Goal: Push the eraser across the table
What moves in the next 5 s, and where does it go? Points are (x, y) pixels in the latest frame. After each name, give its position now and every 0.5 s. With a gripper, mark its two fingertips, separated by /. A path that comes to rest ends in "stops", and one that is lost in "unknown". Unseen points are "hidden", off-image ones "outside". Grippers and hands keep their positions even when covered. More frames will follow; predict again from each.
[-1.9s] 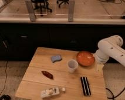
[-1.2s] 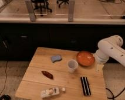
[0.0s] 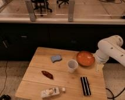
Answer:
robot's right gripper: (97, 72)/(93, 58) (97, 74)/(93, 59) (96, 76)/(93, 62) (95, 77)/(93, 64) (94, 77)/(93, 69) (94, 76)/(94, 74) (94, 79)/(94, 77) (95, 81)/(95, 80) (94, 83)/(94, 82) (92, 84)/(92, 83) (91, 84)/(91, 84)

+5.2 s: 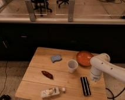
robot's right gripper: (91, 85)/(91, 84) (89, 85)/(89, 84) (89, 84)/(89, 83) (88, 84)/(88, 83) (87, 84)/(87, 83) (86, 84)/(86, 83) (85, 85)/(85, 84) (84, 85)/(84, 84) (84, 86)/(84, 85) stops

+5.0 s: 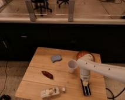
black eraser with white stripes: (86, 86) (85, 86) (85, 87) (84, 87) (83, 88) (83, 89) (83, 89) (82, 88) (82, 88) (81, 88) (80, 87)
robot's right gripper: (84, 86)/(84, 85) (84, 87)/(84, 86) (84, 87)/(84, 86) (82, 87)/(82, 87) (81, 89)/(81, 88) (81, 89)/(81, 89) (81, 89)/(80, 89) (80, 89)/(80, 88) (80, 89)/(79, 88) (79, 89)/(79, 88) (78, 88)/(78, 87)

